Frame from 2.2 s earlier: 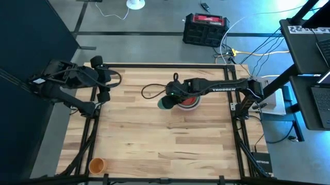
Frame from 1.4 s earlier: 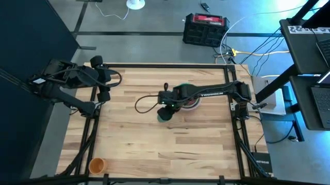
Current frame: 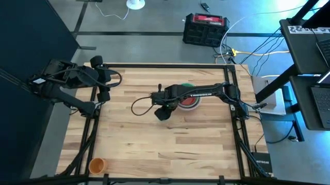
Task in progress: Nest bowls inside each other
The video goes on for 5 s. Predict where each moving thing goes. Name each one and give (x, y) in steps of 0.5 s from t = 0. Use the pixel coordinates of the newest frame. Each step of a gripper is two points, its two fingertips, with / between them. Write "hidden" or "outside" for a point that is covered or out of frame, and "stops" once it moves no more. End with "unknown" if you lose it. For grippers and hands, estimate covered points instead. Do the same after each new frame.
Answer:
robot's left gripper: (116, 74)/(118, 82) (116, 74)/(118, 82) (116, 74)/(118, 82) (116, 74)/(117, 82) (116, 74)/(117, 82) (115, 77)/(117, 85) (118, 93)/(119, 100) (116, 124)/(115, 131) (104, 143)/(101, 150) (101, 151)/(98, 158) (102, 154)/(99, 161)
robot's right gripper: (168, 110)/(168, 110) (169, 111)/(169, 111) (170, 112)/(170, 112) (169, 112)/(170, 111) (169, 112)/(170, 111) (165, 108)/(166, 107) (159, 98)/(161, 96) (168, 93)/(169, 91) (174, 92)/(176, 90) stops

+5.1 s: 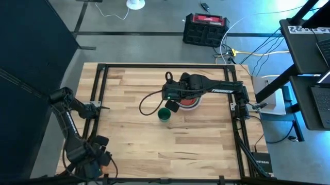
orange cup: (98, 166) (98, 166) (98, 166) (98, 166) (98, 166) (98, 166) (104, 163) (124, 147) (146, 117) (161, 95) (165, 100)
robot's left gripper: (102, 154)/(99, 161) (102, 154)/(98, 160) (102, 155)/(99, 162) (104, 156)/(100, 162) (104, 156)/(101, 162) (103, 159)/(102, 161) (105, 159)/(105, 159) (127, 139)/(127, 139) (145, 109)/(145, 109) (155, 96)/(155, 96) (158, 101)/(158, 101)
robot's right gripper: (174, 94)/(176, 91) (174, 94)/(176, 91) (174, 94)/(176, 92) (174, 95)/(176, 92) (174, 95)/(176, 93) (174, 96)/(176, 93) (174, 95)/(176, 92) (182, 80)/(184, 77) (193, 70)/(195, 68) stops

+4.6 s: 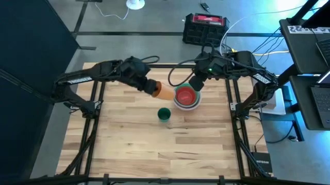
orange cup: (163, 91) (165, 102) (164, 105) (163, 106) (162, 107) (162, 108) (162, 109) (162, 110) (163, 113) (163, 115) (163, 116)
robot's left gripper: (157, 94)/(157, 94) (159, 102)/(159, 102) (157, 100)/(157, 100) (159, 100)/(159, 100) (157, 101)/(157, 101) (158, 103)/(158, 103) (157, 104)/(157, 104) (158, 105)/(158, 105) (159, 109)/(159, 109) stops

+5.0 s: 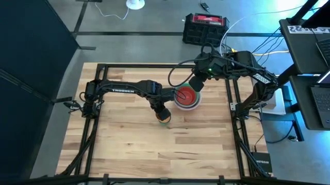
robot's left gripper: (161, 111)/(161, 111) (161, 111)/(161, 111) (161, 110)/(162, 112) (161, 105)/(163, 108) (161, 94)/(162, 97) (156, 101)/(156, 105) (155, 104)/(155, 108) (151, 105)/(151, 109) (138, 93)/(138, 97) (130, 86)/(129, 90) (129, 82)/(129, 87)
robot's right gripper: (193, 72)/(195, 70) (193, 72)/(195, 70) (193, 72)/(195, 70) (193, 72)/(195, 69) (202, 72)/(204, 69) (206, 89)/(207, 86) (202, 99)/(203, 96) (206, 100)/(206, 100) (208, 96)/(208, 96) (204, 85)/(204, 85) (201, 77)/(201, 77)

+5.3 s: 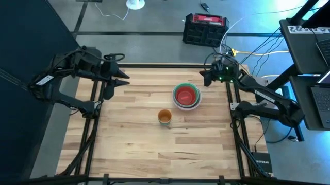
stack of nested bowls: (187, 97) (187, 97) (187, 97) (187, 97) (184, 99) (181, 101) (180, 103) stops
robot's left gripper: (129, 78)/(129, 82) (132, 76)/(132, 80) (136, 75)/(136, 79) (137, 75)/(137, 79) (138, 76)/(138, 80) (138, 77)/(138, 81) (138, 77)/(138, 81) (136, 80)/(137, 84) (134, 86)/(134, 90) (130, 99)/(129, 103) (128, 111)/(127, 116)
robot's right gripper: (200, 73)/(200, 73) (197, 74)/(197, 74) (198, 78)/(198, 78) (197, 86)/(197, 86) (193, 91)/(193, 91) (191, 95)/(191, 95) (190, 97)/(190, 97) (188, 92)/(188, 92) (186, 79)/(186, 79) (173, 85)/(173, 85) (182, 112)/(182, 112)

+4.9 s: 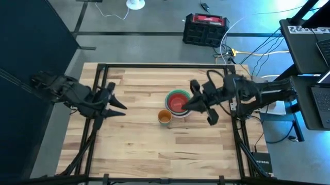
robot's left gripper: (127, 109)/(126, 114) (127, 111)/(126, 115) (127, 110)/(126, 113) (130, 112)/(129, 115) (132, 112)/(131, 114) (132, 113)/(131, 115) (132, 115)/(131, 117) stops
robot's right gripper: (181, 108)/(181, 108) (189, 111)/(189, 111) (199, 111)/(199, 111) (199, 111)/(199, 111) (199, 107)/(199, 107) (196, 106)/(196, 106) (196, 105)/(196, 105) (196, 103)/(196, 103) (196, 103)/(196, 103) (198, 101)/(198, 101) (201, 100)/(201, 100)

